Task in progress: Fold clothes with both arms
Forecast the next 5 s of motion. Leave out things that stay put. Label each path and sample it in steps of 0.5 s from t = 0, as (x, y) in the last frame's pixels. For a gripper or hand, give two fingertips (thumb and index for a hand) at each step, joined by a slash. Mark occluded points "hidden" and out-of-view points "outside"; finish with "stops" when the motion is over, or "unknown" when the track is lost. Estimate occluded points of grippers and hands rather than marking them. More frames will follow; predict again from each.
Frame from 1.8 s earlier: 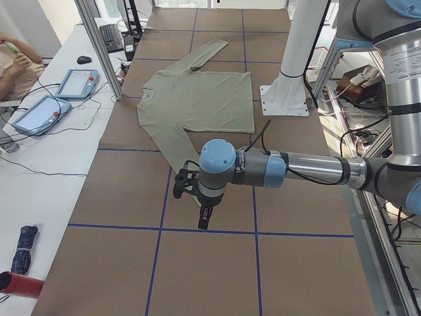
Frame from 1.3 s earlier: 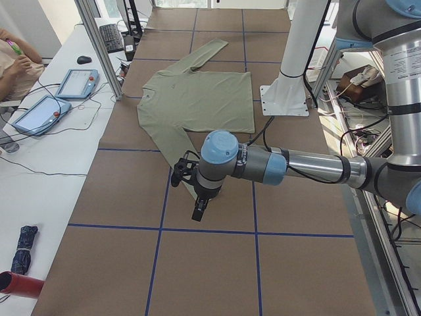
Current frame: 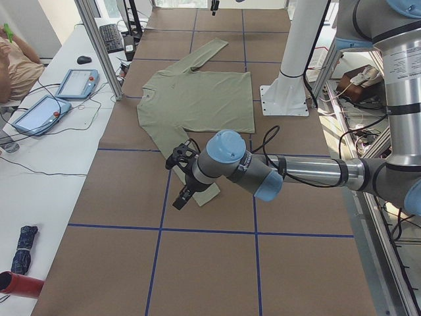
green-handled tool: (8, 32) (14, 32) (19, 33) (22, 34) (23, 34) (24, 34) (24, 35) (24, 35) (22, 37) (17, 40) (12, 44)
hand on the left: outside outside outside (14, 51)/(20, 54) (13, 50)/(18, 52) (7, 45)/(11, 47) (1, 41)/(5, 43) outside outside outside (20, 50)/(27, 53)
hand on the right: (6, 32)/(3, 29) (8, 31)/(7, 29) (10, 31)/(11, 29) (11, 31)/(14, 29) (11, 31)/(14, 29) (12, 32)/(15, 30) (13, 32)/(15, 30) (13, 33)/(15, 31) (12, 34)/(13, 33) (10, 37)/(9, 38) (8, 40)/(4, 44)
robot's right gripper: (213, 17)/(212, 13) (213, 33)/(213, 29) (213, 40)/(213, 37) (215, 42)/(214, 38) (215, 42)/(214, 39) (216, 41)/(215, 39) (216, 41)/(216, 40) (215, 40)/(215, 40) (210, 34)/(210, 34) (197, 33)/(197, 33) (181, 37)/(181, 37)

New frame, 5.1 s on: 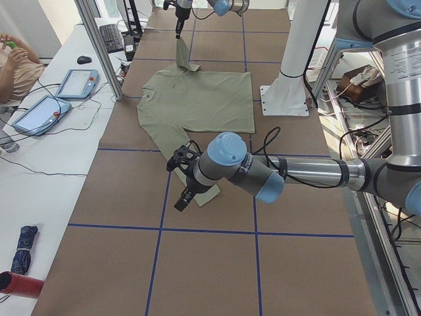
green-handled tool: (11, 45) (11, 45) (12, 45) (13, 45) (17, 46) (25, 48) (27, 47) (26, 46) (23, 49) (20, 51) (21, 52)
hand on the left: (20, 50)/(27, 53) (21, 50)/(28, 53) (21, 50)/(28, 53) (21, 50)/(29, 53) (20, 49)/(27, 51) (17, 45)/(22, 43) (16, 42)/(20, 39) (15, 42)/(18, 38) (13, 43)/(16, 39) stops
hand on the right: (8, 41)/(3, 45) (9, 41)/(3, 43) (10, 41)/(4, 42) (11, 41)/(5, 42) (13, 42)/(9, 42) (19, 44)/(15, 42) (21, 42)/(18, 39) (21, 40)/(18, 37) (20, 43)/(16, 39) stops
robot's left gripper: (178, 206)/(192, 186) (179, 208)/(193, 188) (180, 210)/(193, 190) (180, 210)/(193, 190) (180, 210)/(193, 190) (162, 187)/(178, 169) (174, 169)/(191, 154) (192, 174)/(206, 160) (207, 183)/(219, 170) (212, 190)/(223, 178) (213, 194)/(221, 184)
robot's right gripper: (178, 39)/(178, 39) (170, 62)/(170, 62) (172, 82)/(172, 82) (173, 89)/(173, 88) (172, 93)/(174, 89) (163, 86)/(170, 77) (158, 59)/(162, 50) (166, 29)/(166, 22) (183, 16)/(181, 10) (187, 14)/(185, 9) (187, 14)/(185, 8)

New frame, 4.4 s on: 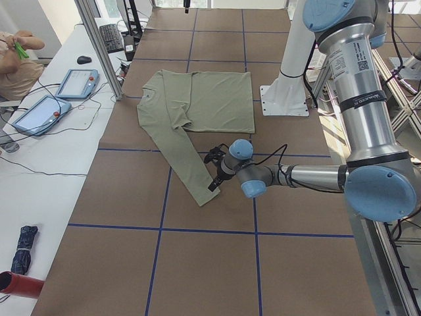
olive green long-sleeved shirt: (189, 113) (189, 113) (189, 113) (189, 113) (189, 112) (190, 111) (191, 108) (193, 105) (194, 102) stops
hand on the left: (12, 43)/(15, 39) (12, 44)/(15, 40) (12, 44)/(16, 41) (13, 45)/(16, 42) (13, 46)/(17, 42) (14, 46)/(19, 43) (15, 47)/(19, 43) (15, 47)/(20, 44) (16, 48)/(21, 44) (21, 50)/(26, 49) (25, 52)/(32, 54)
robot's left gripper: (211, 189)/(223, 176) (212, 193)/(222, 183) (213, 194)/(220, 187) (214, 194)/(219, 188) (214, 190)/(214, 190) (202, 167)/(203, 167) (175, 123)/(176, 123) (163, 82)/(163, 81) (174, 69)/(174, 69) (193, 73)/(194, 73) (199, 73)/(199, 73)

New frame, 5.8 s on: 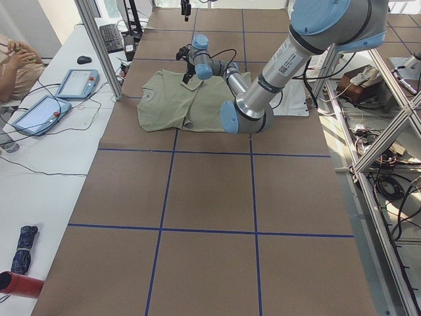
hand on the right: (14, 46)/(9, 49) (16, 47)/(11, 49) (17, 47)/(12, 50) (18, 47)/(13, 48) (19, 46)/(15, 47) (22, 48)/(17, 48) (25, 49)/(20, 48) stops
robot's left gripper: (186, 83)/(195, 73) (171, 100)/(183, 92) (167, 110)/(181, 102) stops
robot's right gripper: (186, 22)/(183, 16) (187, 46)/(183, 39) (186, 67)/(183, 57) (186, 85)/(185, 75) (189, 91)/(187, 83) (191, 93)/(190, 86) (191, 92)/(190, 87) (191, 91)/(191, 88) (188, 86)/(188, 86) (184, 74)/(184, 74) (185, 72)/(184, 70)

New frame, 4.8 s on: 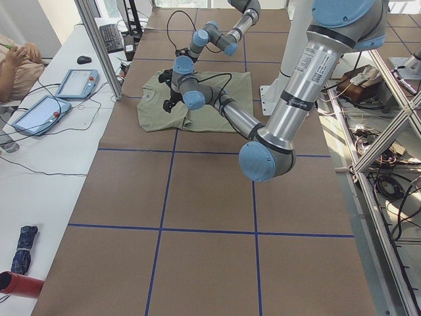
robot's left gripper: (169, 112)/(183, 103) (170, 111)/(183, 102) (186, 103)/(193, 90) (215, 104)/(217, 89) (237, 113)/(234, 103) (247, 126)/(244, 116) (252, 132)/(249, 123) (254, 134)/(250, 125) stops
robot's right gripper: (185, 71)/(184, 71) (186, 75)/(183, 69) (197, 68)/(195, 60) (218, 58)/(219, 54) (231, 58)/(235, 56) stops

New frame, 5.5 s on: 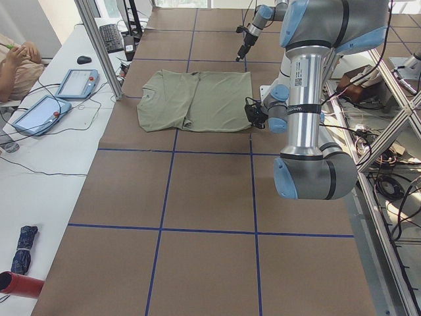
robot's left gripper: (252, 125)/(252, 124) (252, 114)/(252, 114) (252, 111)/(252, 111) (252, 110)/(252, 110) (252, 110)/(252, 110) (252, 110)/(252, 110) (252, 110)/(252, 110) (253, 109)/(253, 109) (257, 91)/(256, 91) (241, 81)/(241, 80) (211, 86)/(211, 85)
robot's right gripper: (237, 62)/(241, 60) (242, 67)/(246, 65) (243, 71)/(247, 68) (243, 74)/(247, 70) (243, 75)/(246, 72) (243, 75)/(245, 73) (245, 75)/(247, 74) (247, 74)/(247, 74) (252, 53)/(252, 53) (243, 46)/(243, 46) (218, 48)/(218, 48)

